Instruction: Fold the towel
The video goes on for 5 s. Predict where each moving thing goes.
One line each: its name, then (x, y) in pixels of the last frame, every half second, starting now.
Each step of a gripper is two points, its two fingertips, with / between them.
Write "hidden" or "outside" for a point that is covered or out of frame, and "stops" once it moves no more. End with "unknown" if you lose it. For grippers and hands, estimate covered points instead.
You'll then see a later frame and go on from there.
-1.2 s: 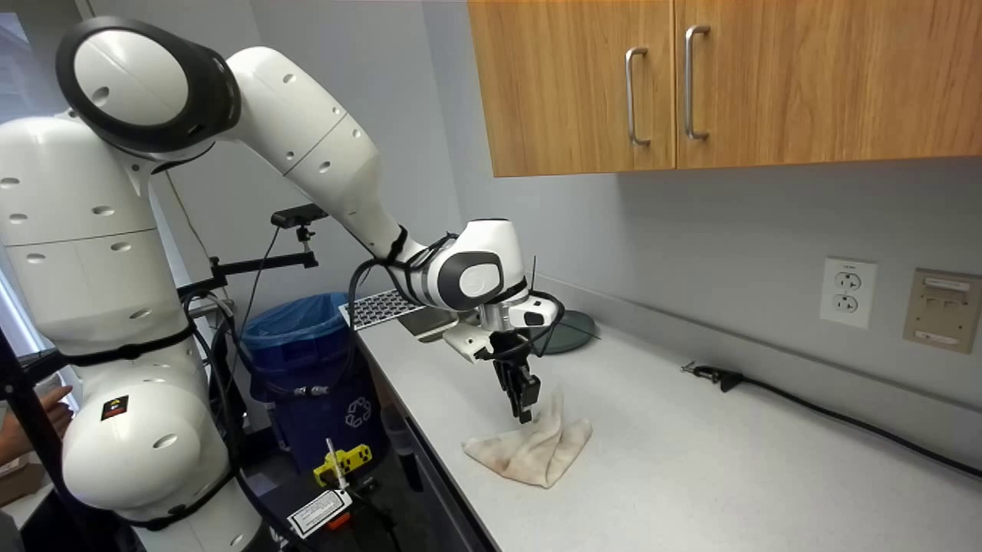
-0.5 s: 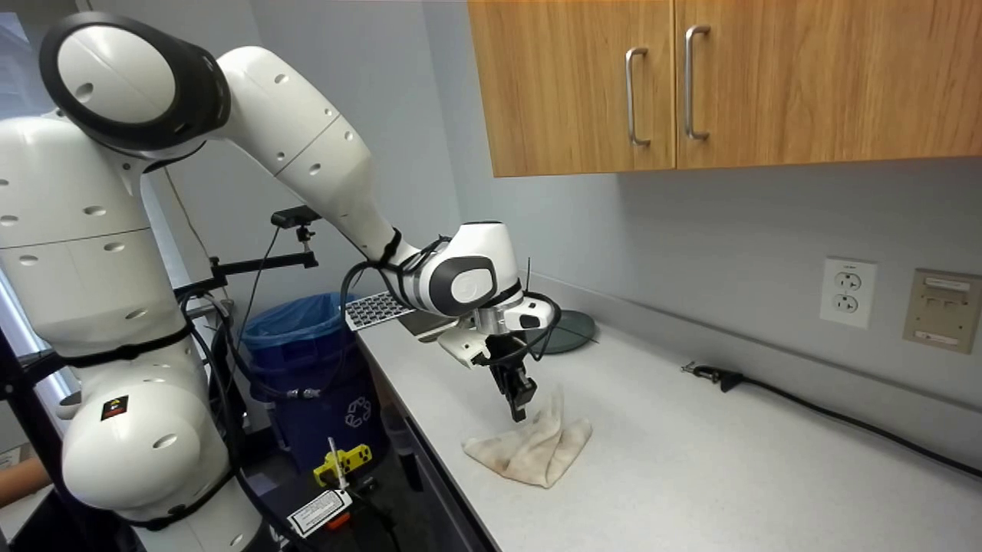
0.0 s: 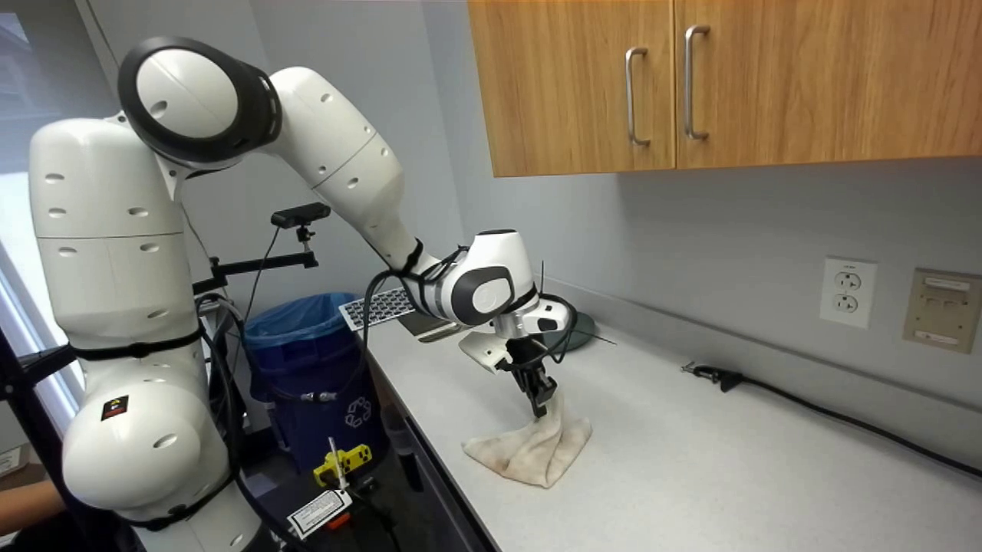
gripper: (541, 414)/(541, 414) (559, 422)/(559, 421) (573, 440)/(573, 439) (574, 440)/(574, 440) (556, 435)/(556, 435) (529, 415)/(529, 415) (506, 391)/(505, 391) (507, 384)/(489, 373) (515, 370)/(485, 347) stops

